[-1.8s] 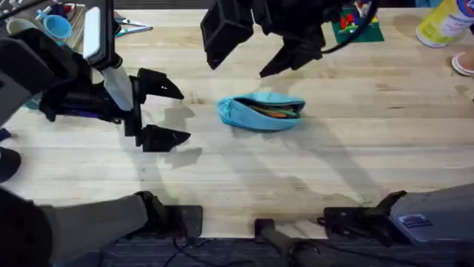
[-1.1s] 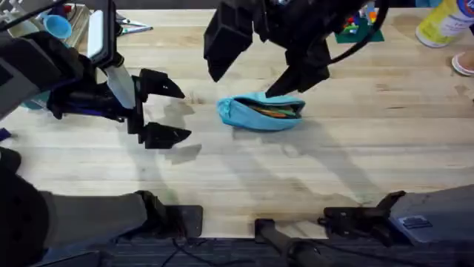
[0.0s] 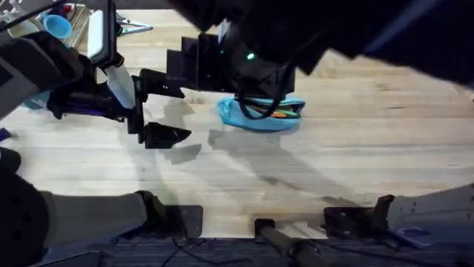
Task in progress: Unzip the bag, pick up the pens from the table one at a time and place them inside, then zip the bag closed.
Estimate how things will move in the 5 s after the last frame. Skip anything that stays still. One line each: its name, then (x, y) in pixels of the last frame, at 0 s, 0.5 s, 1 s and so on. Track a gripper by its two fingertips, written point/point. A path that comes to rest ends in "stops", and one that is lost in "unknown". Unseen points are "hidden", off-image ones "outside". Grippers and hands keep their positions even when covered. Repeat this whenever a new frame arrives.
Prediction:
robot's right gripper: (199, 84)/(250, 90) (196, 93)/(245, 100) (196, 99)/(243, 105) (200, 102)/(243, 108) (207, 110)/(248, 116) (212, 116)/(249, 122) (211, 111)/(246, 118) (220, 111)/(247, 115) (219, 100)/(245, 105) (228, 99)/(235, 101) (232, 100)/(232, 100)

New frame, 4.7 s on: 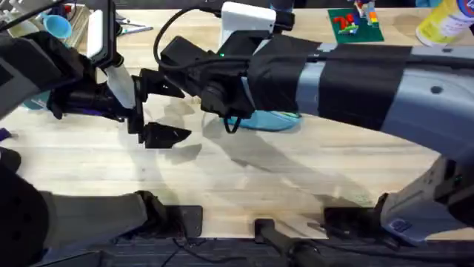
robot's left gripper: (185, 97)/(191, 129) (185, 97)/(191, 129) (185, 97)/(191, 129) (183, 93)/(190, 125) (182, 80)/(190, 114) (184, 68)/(194, 104) (203, 83)/(209, 113) (228, 76)/(231, 106) (232, 87)/(232, 90) stops
robot's right gripper: (232, 100)/(232, 100) (230, 95)/(231, 95) (228, 93)/(228, 93) (231, 87)/(231, 87) (231, 84)/(231, 84) (232, 85)/(232, 85) (232, 85)/(232, 85) (232, 85)/(232, 85) (231, 84)/(231, 84) (240, 83)/(240, 83) (264, 88)/(264, 88)

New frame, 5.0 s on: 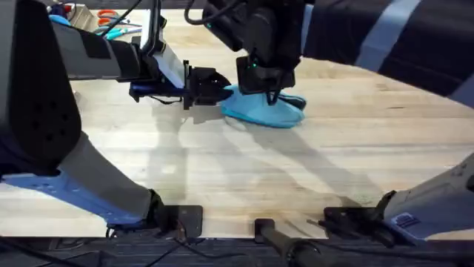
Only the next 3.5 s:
robot's left gripper: (232, 89)/(232, 89) (232, 89)/(232, 89) (234, 89)/(234, 90) (235, 91)/(235, 91) (232, 90)/(232, 90) (232, 90)/(232, 90) (230, 76)/(234, 104) (230, 79)/(234, 106)
robot's right gripper: (264, 88)/(264, 88) (297, 88)/(297, 88) (315, 86)/(315, 86) (312, 105)/(312, 105) (304, 86)/(342, 88) (298, 69)/(340, 54) (295, 81)/(331, 58) (296, 81)/(331, 58)

